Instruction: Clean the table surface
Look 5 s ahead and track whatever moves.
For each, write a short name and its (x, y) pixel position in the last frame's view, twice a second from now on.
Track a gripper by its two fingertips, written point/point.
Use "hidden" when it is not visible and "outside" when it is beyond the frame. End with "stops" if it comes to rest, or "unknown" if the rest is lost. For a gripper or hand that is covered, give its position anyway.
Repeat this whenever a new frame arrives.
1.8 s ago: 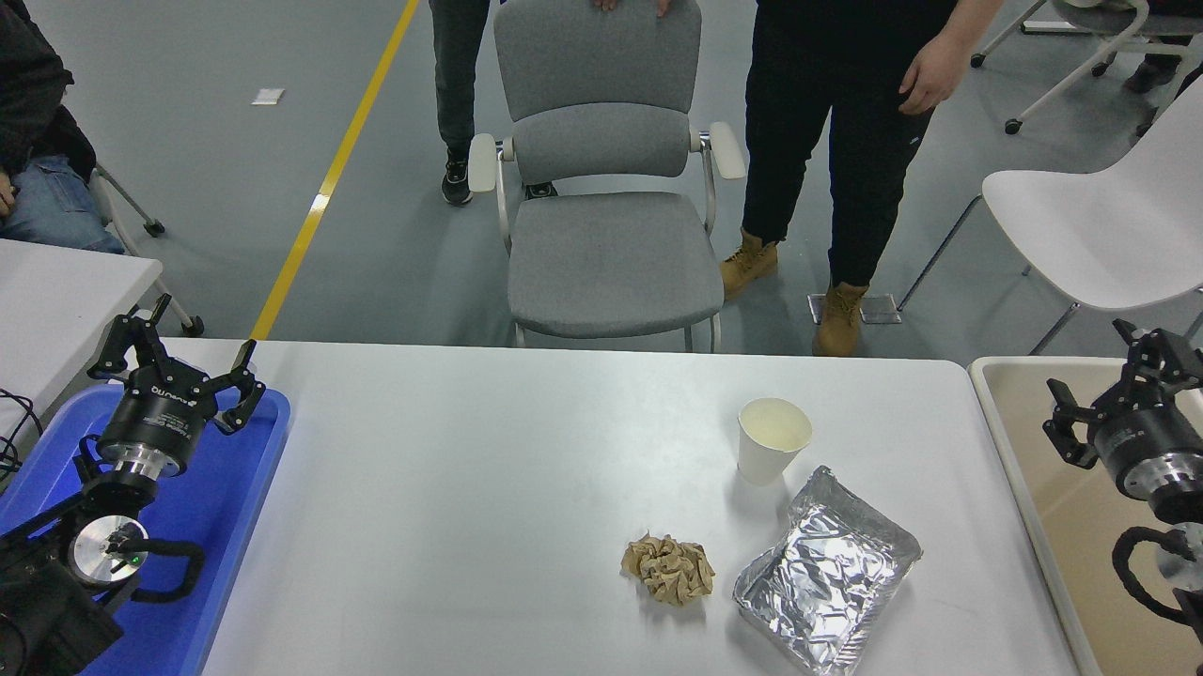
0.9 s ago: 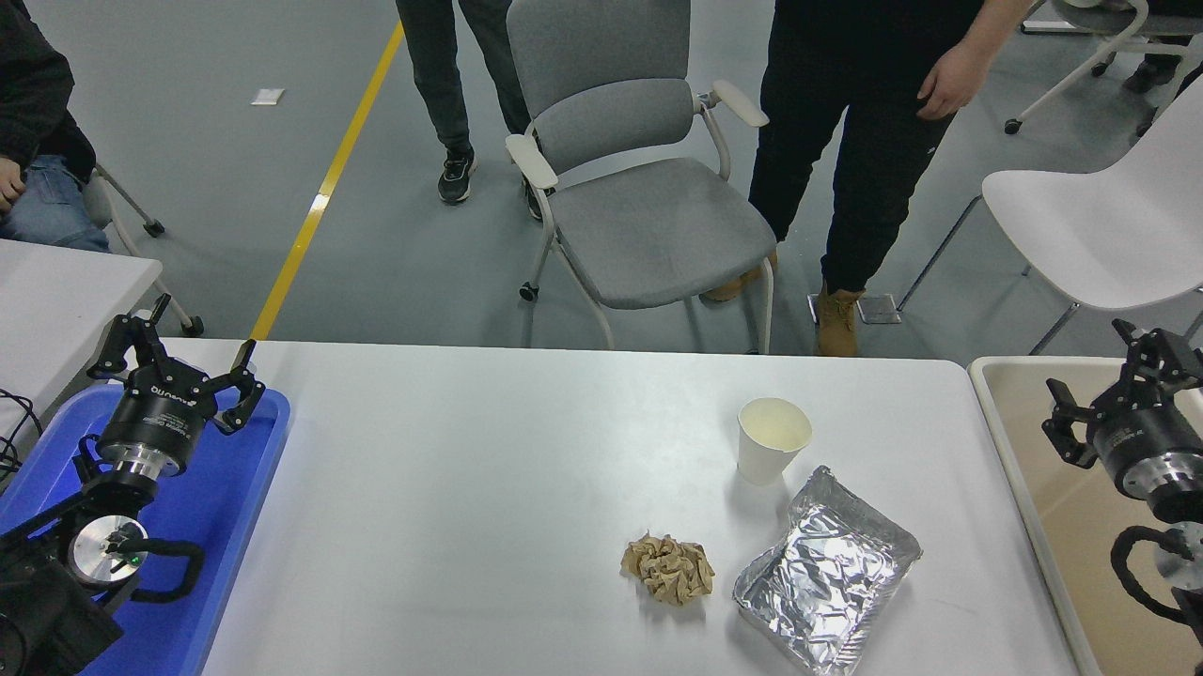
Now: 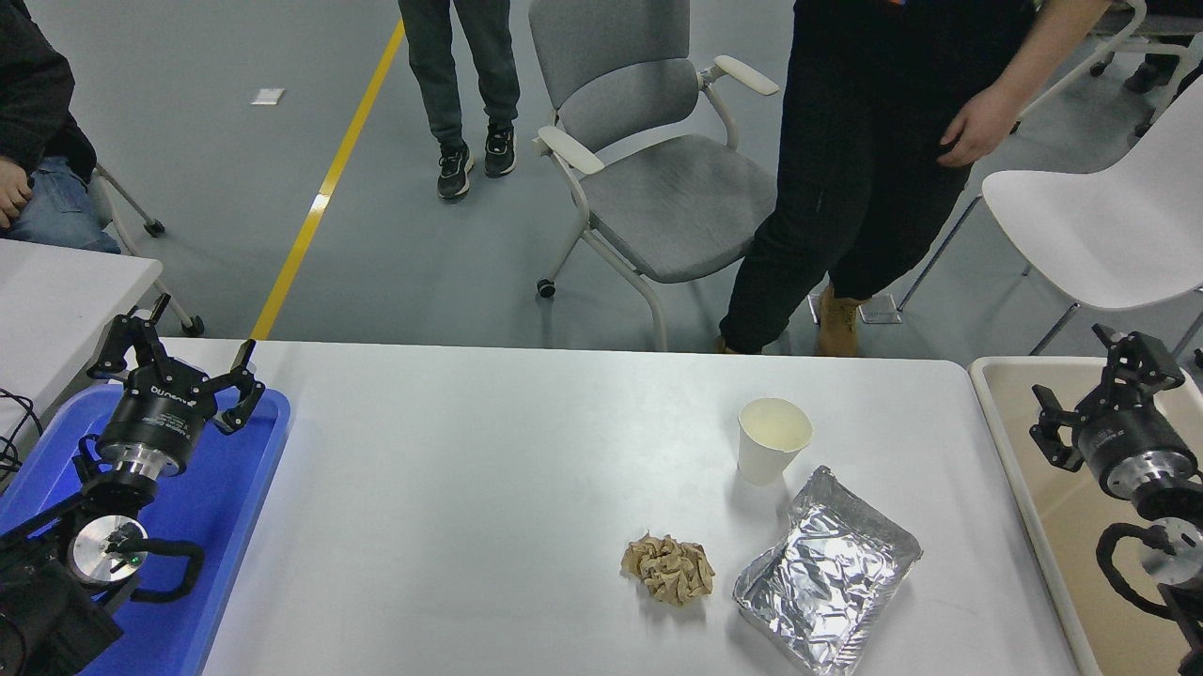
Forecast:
white paper cup: (771, 441) (771, 441) (771, 441) (771, 441) (771, 441) (771, 441) (771, 441) (770, 441) (771, 439) (771, 432) (802, 387)
right gripper: (1038, 389)/(1098, 327) (1076, 363)/(1136, 298) (1065, 342)/(1088, 270) (1004, 298)/(996, 275) (901, 334)/(891, 328) (816, 385)/(808, 381) (780, 420)/(769, 414) (773, 436)/(764, 429) (788, 440)/(780, 433) (795, 433)/(788, 426) (827, 389)/(820, 382)

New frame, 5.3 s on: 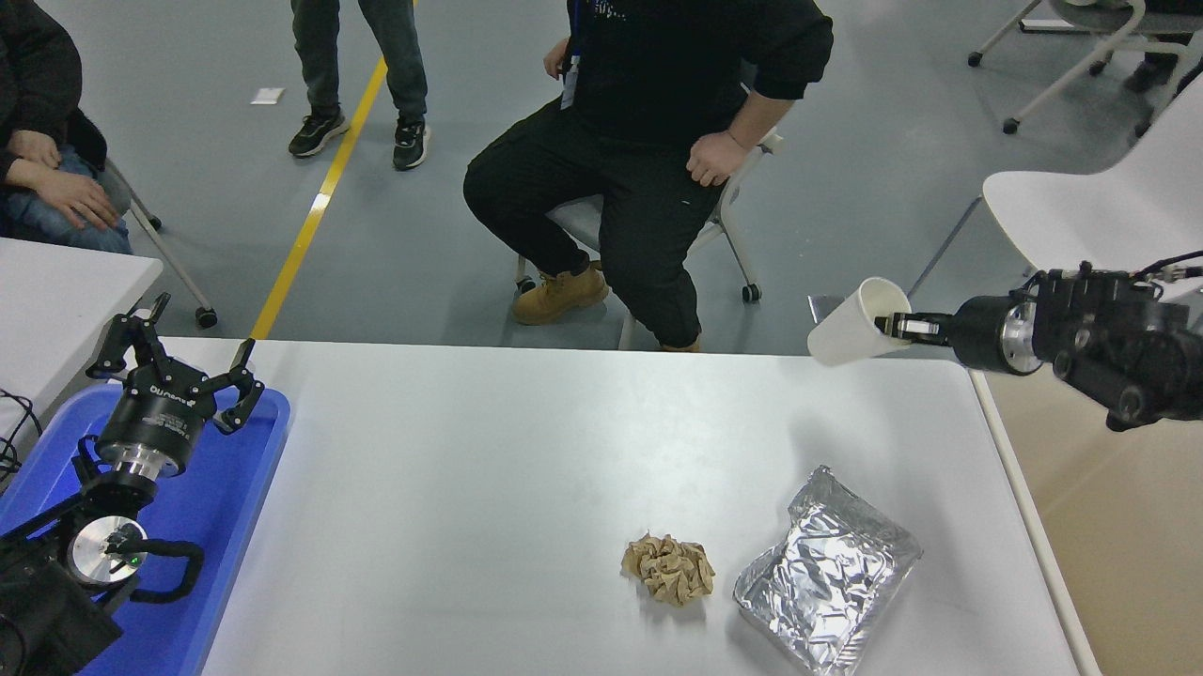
white paper cup: (859, 321) (1002, 249) (1145, 253) (1201, 304) hidden hidden (1107, 522) (1132, 520) (1143, 524) hidden hidden
right gripper: (885, 329)/(878, 323) (1044, 268)/(1039, 260) (1152, 248)/(1149, 238) outside outside outside (1099, 514)/(1110, 505) (1119, 513)/(1130, 503) (1128, 516)/(1141, 507) (1138, 511)/(1153, 500) (1174, 445)/(1185, 437)

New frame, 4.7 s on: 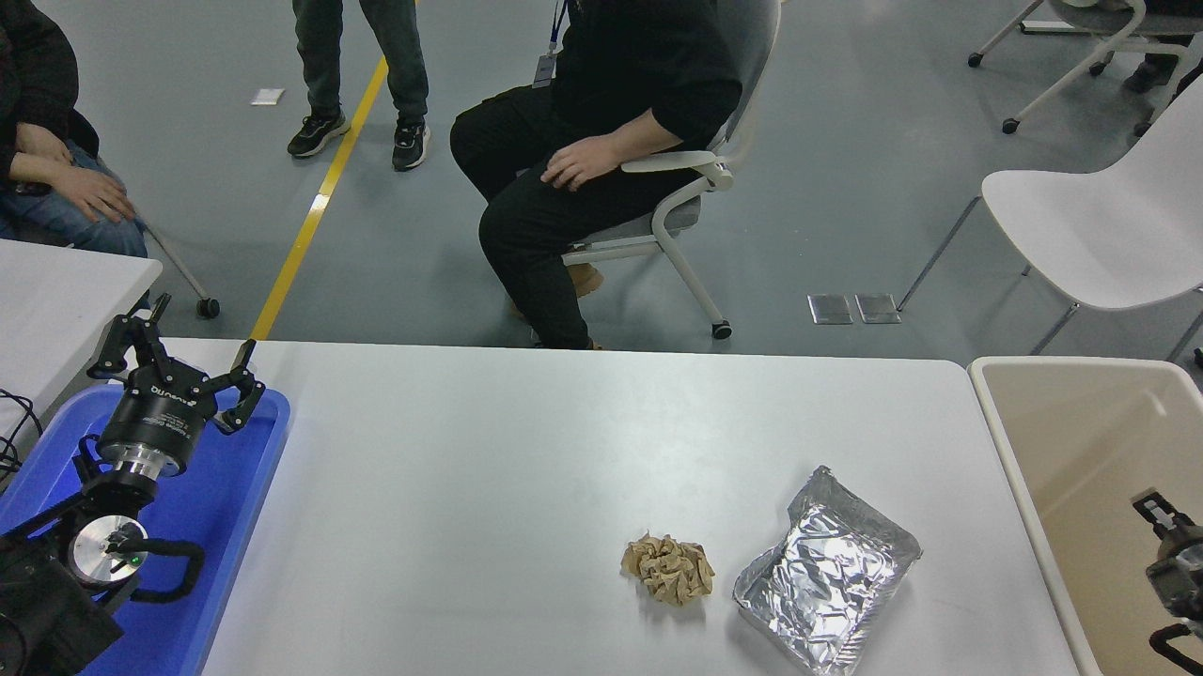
right gripper: (1137, 503)/(1150, 494) (1191, 418)/(1200, 410) outside outside (1126, 124)/(1201, 81) (1025, 217)/(1108, 151) (966, 301)/(1049, 241) (967, 331)/(1033, 268) (1020, 334)/(1061, 259) (1097, 321)/(1087, 244) (1012, 360)/(1000, 334)

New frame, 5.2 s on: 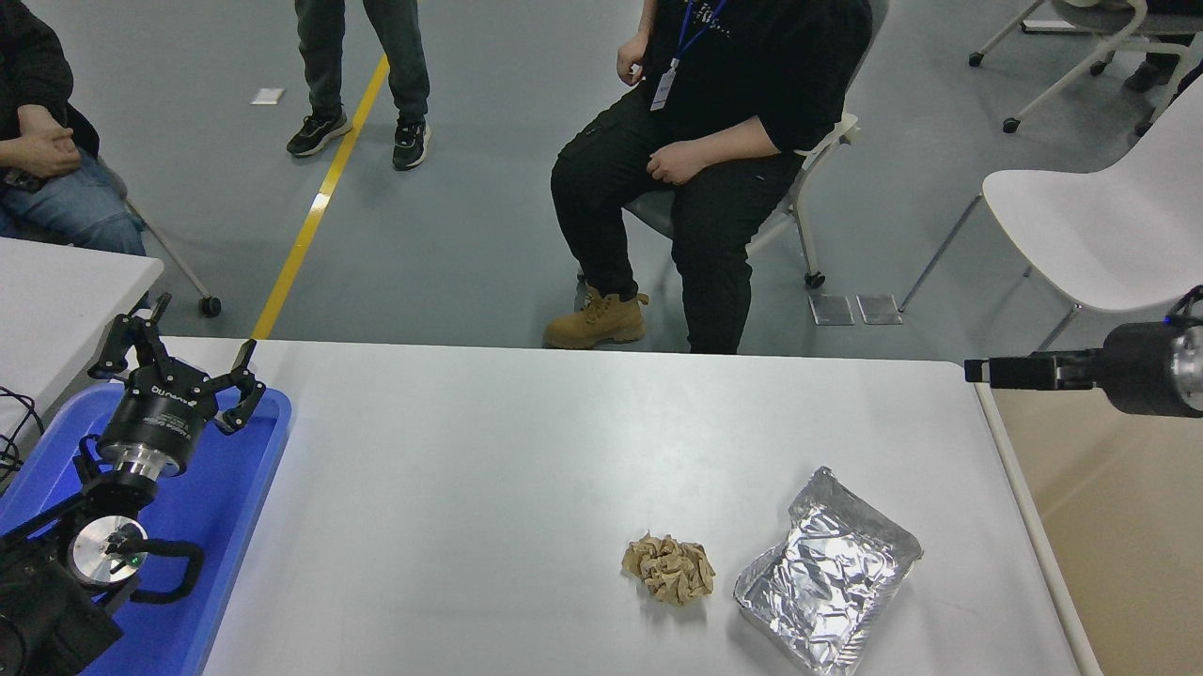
aluminum foil tray: (827, 571) (827, 571) (827, 571) (827, 571) (827, 571) (827, 571) (821, 555) (822, 512) (832, 413) (885, 293) (983, 183)
right gripper: (976, 376)/(966, 370) (899, 479)/(875, 468) (875, 528)/(850, 515) (861, 546)/(838, 531) (862, 558)/(839, 538) (862, 545)/(849, 533) (872, 535)/(864, 526) (879, 503)/(871, 493) (892, 423)/(884, 414) (944, 326)/(937, 319) (1032, 238)/(1026, 231)

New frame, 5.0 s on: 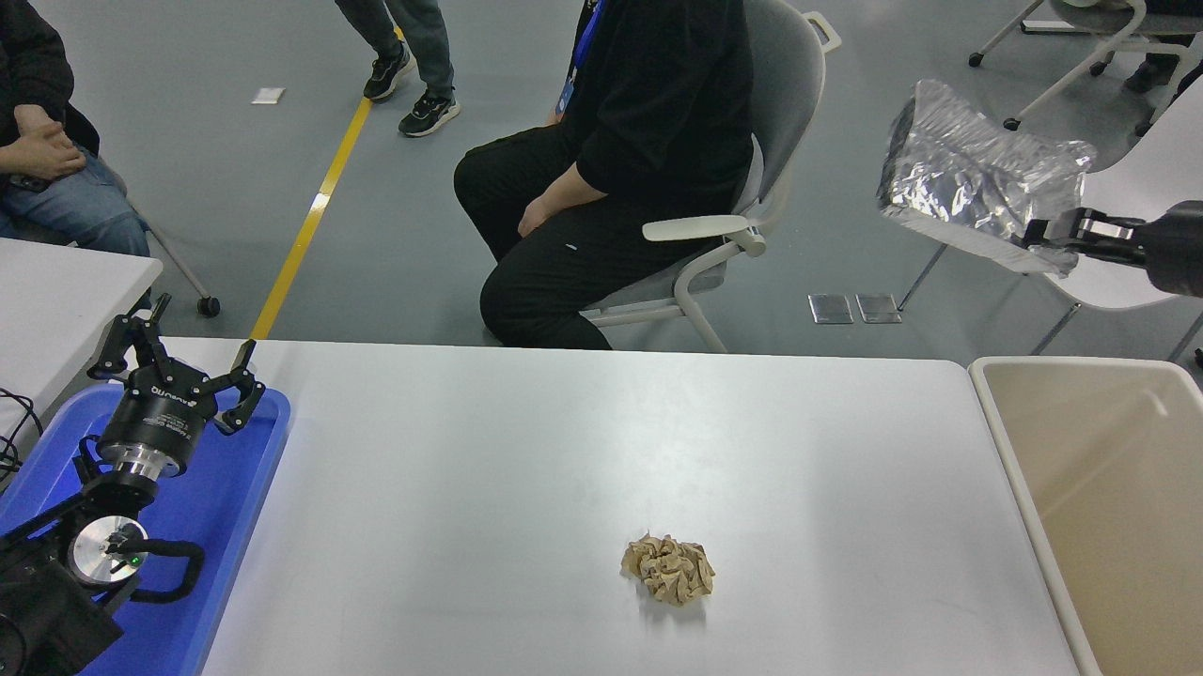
aluminum foil tray: (985, 180) (1122, 188) (1194, 267) (1188, 367) (1167, 458) (1146, 505) hidden hidden hidden hidden hidden
right gripper: (1034, 237)/(1028, 229) (1171, 261)/(1177, 251) outside outside (1192, 554)/(1199, 545) (1183, 561)/(1193, 551) (1182, 548)/(1195, 537) (1195, 494)/(1201, 488) outside outside (1139, 103)/(1201, 64)

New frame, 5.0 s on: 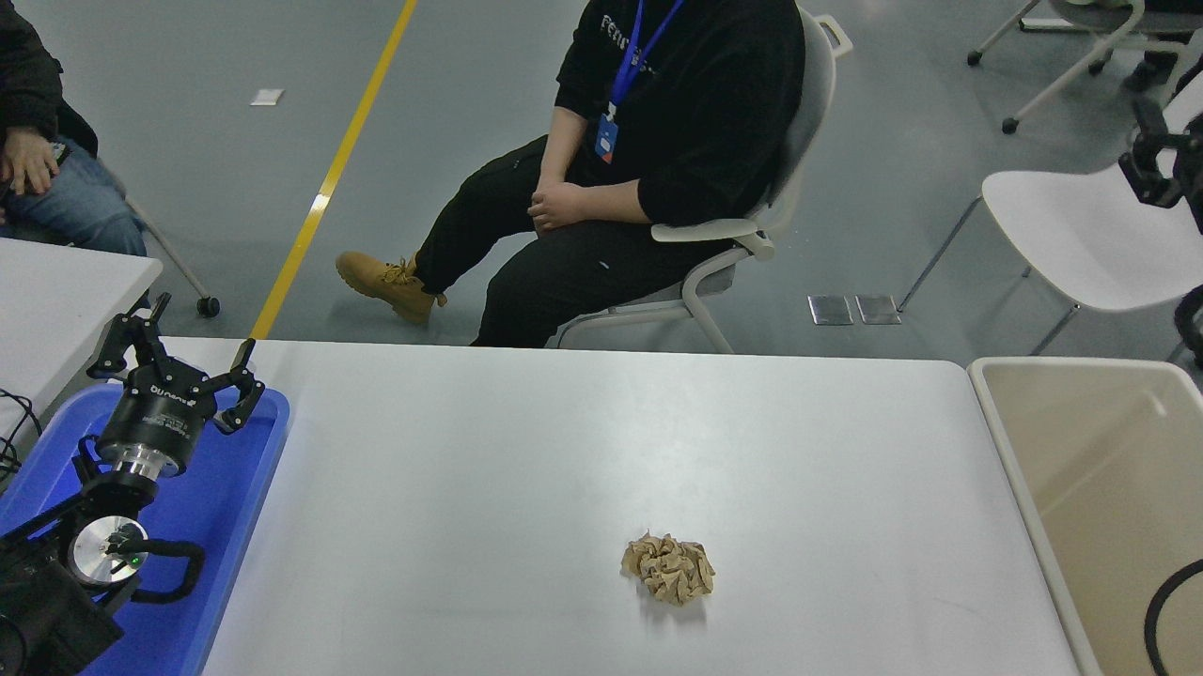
right gripper: (1139, 103)/(1201, 64) (1044, 179)/(1145, 125) (966, 269)/(1035, 201) (961, 293)/(1020, 225) (981, 257)/(996, 180) (866, 260)/(860, 240) (747, 356)/(739, 349) (675, 508)/(660, 496) (658, 567)/(643, 552) (676, 586)/(660, 569) (678, 588)/(662, 572)

